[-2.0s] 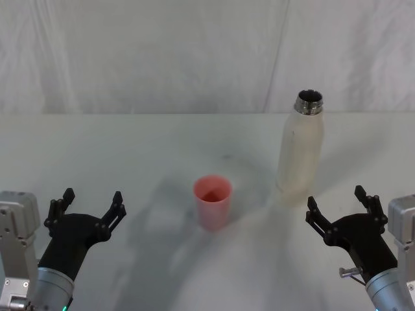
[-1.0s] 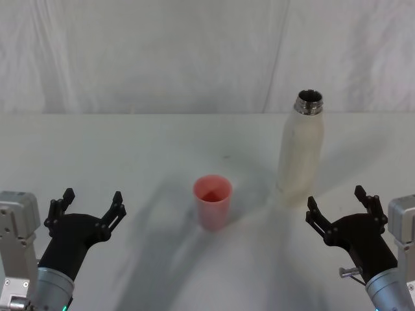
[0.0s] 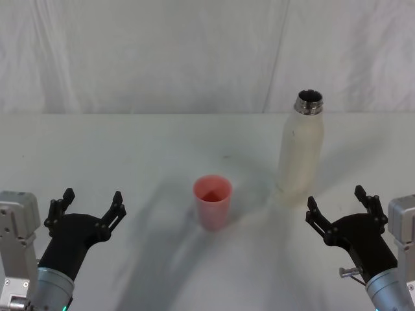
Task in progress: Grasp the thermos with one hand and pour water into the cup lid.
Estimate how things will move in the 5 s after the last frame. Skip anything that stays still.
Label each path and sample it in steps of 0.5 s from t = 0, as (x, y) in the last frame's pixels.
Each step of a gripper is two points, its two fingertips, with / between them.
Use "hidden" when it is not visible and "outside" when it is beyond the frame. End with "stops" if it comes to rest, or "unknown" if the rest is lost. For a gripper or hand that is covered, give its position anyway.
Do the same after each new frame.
robot's right gripper: (311, 198)/(355, 189) (314, 183)/(357, 175) (307, 167)/(348, 157) (295, 163)/(334, 151) (287, 161)/(326, 150) (287, 155)/(325, 145) (283, 152)/(321, 142) (282, 146)/(320, 138) stops

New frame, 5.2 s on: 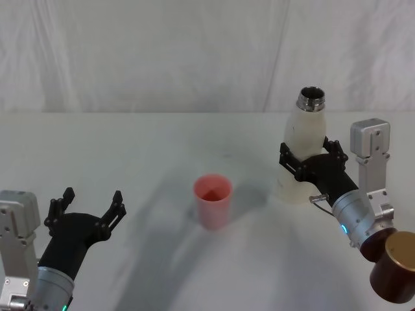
white thermos bottle: (303, 147) (305, 140) (309, 131) (295, 136) (284, 146) (278, 153) (275, 157) (272, 155) (270, 152) (272, 149) (275, 146)
robot's right gripper: (283, 145)/(318, 137) (283, 140)/(320, 130) (287, 140)/(324, 118) (273, 152)/(304, 120) (266, 163)/(291, 129) (260, 170)/(281, 137) (259, 172)/(277, 139) (256, 172)/(272, 139) (253, 167)/(266, 134) (256, 166)/(269, 134) (260, 163)/(271, 130)

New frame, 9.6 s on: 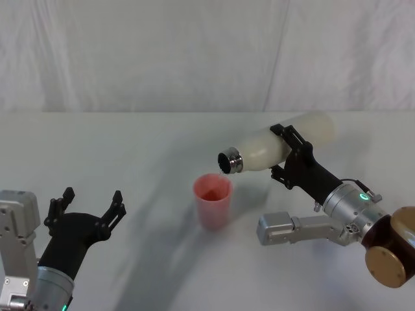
white thermos bottle: (278, 143) (277, 143) (275, 145) (273, 146) (285, 135) (309, 133) (324, 141) (324, 142) (322, 144) (314, 146) (305, 149)
robot's right gripper: (263, 160)/(272, 129) (262, 161)/(270, 130) (262, 161)/(270, 130) (257, 163)/(269, 130) (264, 148)/(289, 114) (290, 141)/(326, 117) (304, 148)/(343, 132) (307, 145)/(346, 135) (300, 143)/(338, 135) (291, 148)/(328, 138) (283, 148)/(319, 138)

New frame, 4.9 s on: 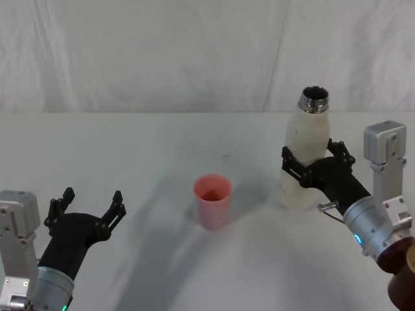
robot's right gripper: (285, 148)/(321, 138) (279, 148)/(315, 138) (280, 153)/(315, 143) (280, 154)/(316, 144) (279, 154)/(317, 145) (279, 154)/(317, 145) (286, 161)/(324, 151) (294, 172)/(331, 160) (315, 177)/(355, 169) (324, 179)/(366, 171) (315, 190)/(357, 180)

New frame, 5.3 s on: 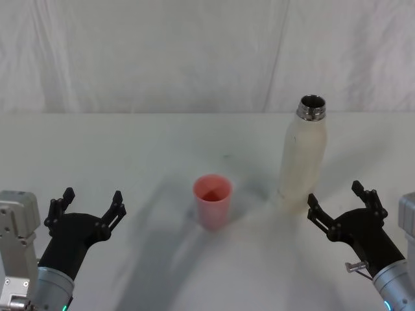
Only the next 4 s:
robot's right gripper: (311, 195)/(353, 184) (306, 195)/(347, 184) (306, 197)/(347, 186) (303, 199)/(343, 187) stops

